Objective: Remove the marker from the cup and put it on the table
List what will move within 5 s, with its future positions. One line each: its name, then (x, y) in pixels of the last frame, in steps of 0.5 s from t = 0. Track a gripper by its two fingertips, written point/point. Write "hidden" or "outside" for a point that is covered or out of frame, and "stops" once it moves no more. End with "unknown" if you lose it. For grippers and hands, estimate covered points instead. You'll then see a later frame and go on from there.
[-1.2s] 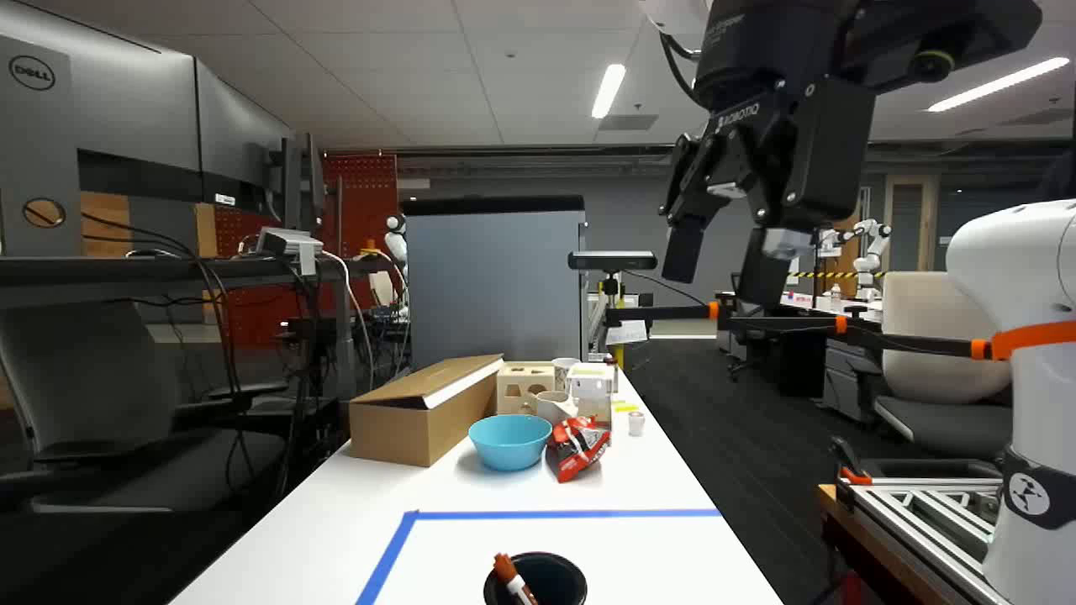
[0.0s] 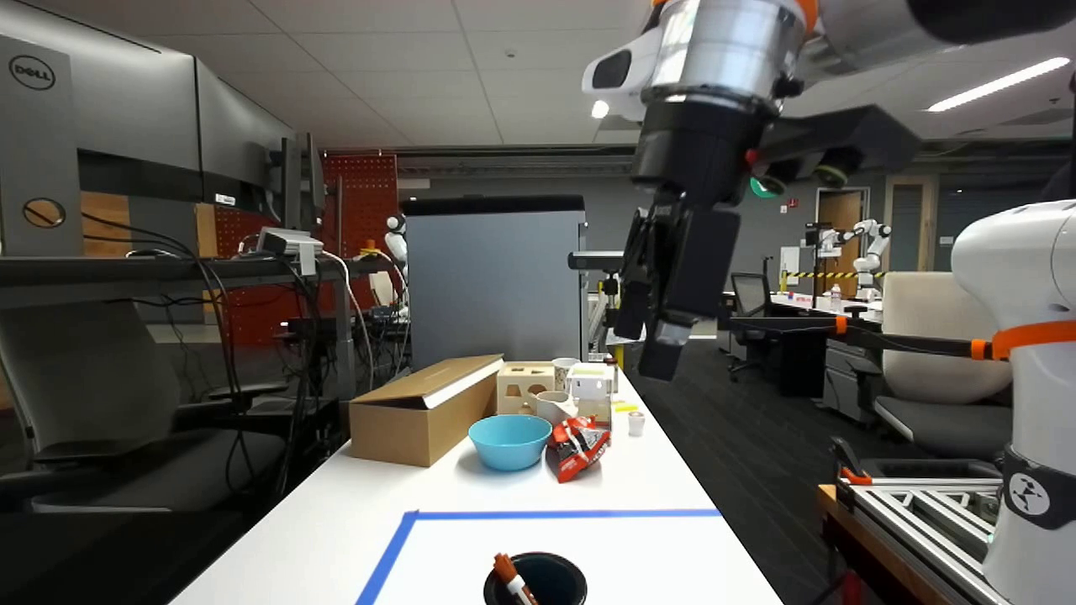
orange-capped marker: (528, 597) (528, 597) (528, 597) (528, 597) (528, 597) (528, 597) (528, 597) (526, 598) (522, 598) (514, 585) (505, 572)
gripper: (625, 336)/(654, 374) (588, 397)/(584, 441) (577, 438)/(564, 485) (556, 476)/(542, 527) (534, 510)/(517, 555) (521, 549)/(509, 579) (524, 571)/outside (527, 583)/outside (519, 601)/outside (501, 590)/outside (478, 511)/(470, 525)

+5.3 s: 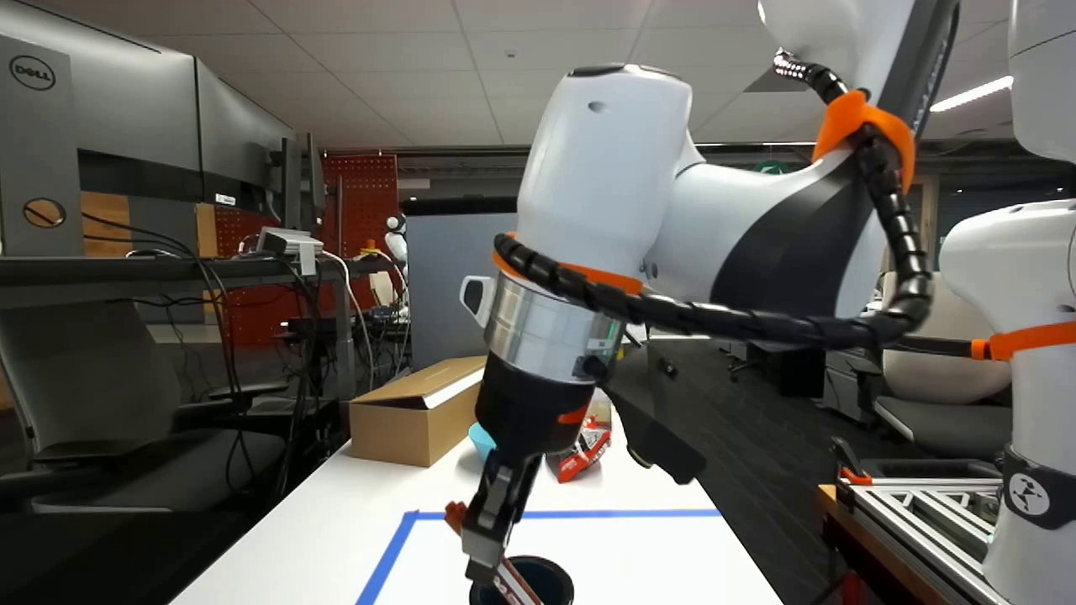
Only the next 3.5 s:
gripper: (486, 556)/(479, 575) outside outside outside outside (493, 493)/(451, 584) (582, 422)/(564, 492) (579, 436)/(562, 511)

